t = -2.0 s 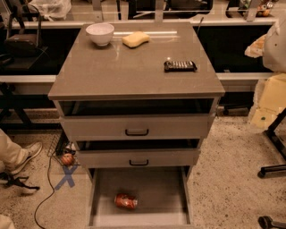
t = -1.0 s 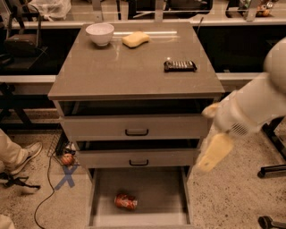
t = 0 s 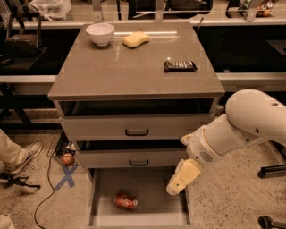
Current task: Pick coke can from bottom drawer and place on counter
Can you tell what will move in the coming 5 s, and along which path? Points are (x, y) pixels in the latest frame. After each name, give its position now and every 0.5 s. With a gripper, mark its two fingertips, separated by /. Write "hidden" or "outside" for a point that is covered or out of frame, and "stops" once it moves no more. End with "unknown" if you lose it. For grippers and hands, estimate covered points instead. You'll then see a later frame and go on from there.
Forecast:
robot gripper with yellow fingers: (170, 191)/(181, 140) (160, 203)/(173, 156) (153, 207)/(168, 164) (147, 208)/(163, 168) (142, 208)/(160, 170) (142, 210)/(159, 176) (140, 212)/(155, 181) (130, 211)/(144, 181) (120, 210)/(133, 180) (119, 211)/(130, 183) (119, 212)/(126, 186)

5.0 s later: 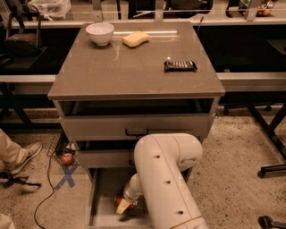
red coke can: (126, 201) (126, 201) (127, 201) (128, 199) (123, 196) (131, 187) (141, 186) (152, 174) (163, 161) (171, 140) (180, 120)
robot gripper with yellow fingers: (119, 212)/(126, 186) (122, 210)/(126, 190) (125, 207)/(126, 194) (125, 206)/(128, 192) (122, 205)/(124, 188) (130, 196)/(132, 179) (139, 195)/(141, 178) (150, 184)/(151, 165) (161, 172)/(162, 152) (170, 153)/(170, 130) (180, 133)/(179, 108)

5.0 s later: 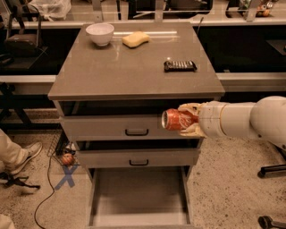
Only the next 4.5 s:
red coke can: (180, 120) (185, 104) (190, 88) (181, 71) (167, 64) (155, 61) (148, 58) (144, 58) (140, 65) (138, 69)
robot gripper with yellow fingers: (180, 133)/(179, 108) (184, 117)/(183, 92) (188, 101)/(188, 76) (182, 83)/(179, 60) (168, 75)/(164, 54) (156, 71)/(152, 51) (147, 68)/(145, 48) (144, 67)/(142, 43) (145, 71)/(141, 33) (145, 74)/(140, 27)

